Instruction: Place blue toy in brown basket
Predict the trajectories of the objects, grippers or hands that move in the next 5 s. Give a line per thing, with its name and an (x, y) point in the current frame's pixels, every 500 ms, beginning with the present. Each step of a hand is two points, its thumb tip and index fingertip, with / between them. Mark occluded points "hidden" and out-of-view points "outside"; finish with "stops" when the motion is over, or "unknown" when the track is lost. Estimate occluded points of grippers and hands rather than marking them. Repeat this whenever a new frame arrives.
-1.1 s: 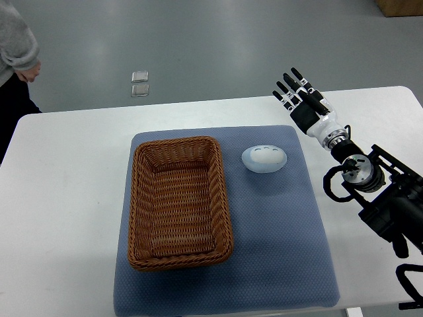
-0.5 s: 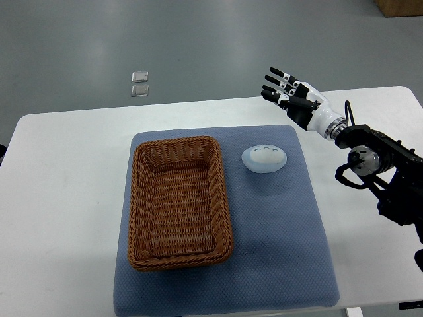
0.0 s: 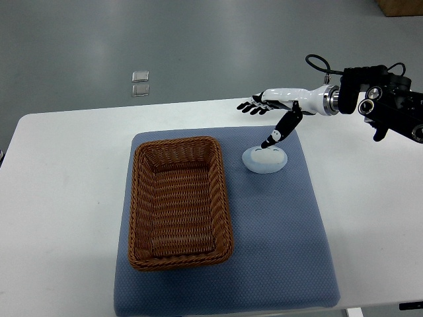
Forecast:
light blue plush toy: (264, 159) (264, 159) (264, 159) (265, 153) (267, 143) (224, 131) (164, 172) (161, 197) (165, 205) stops
black and white robot hand: (263, 146)/(242, 110) (266, 158)/(245, 122) (269, 170)/(248, 134) (268, 166)/(253, 134) (265, 153)/(258, 127) (225, 141)/(215, 112) (167, 182)/(151, 157) (162, 206)/(147, 180) (171, 216)/(138, 185) (185, 176)/(152, 143) (243, 97)/(219, 85)

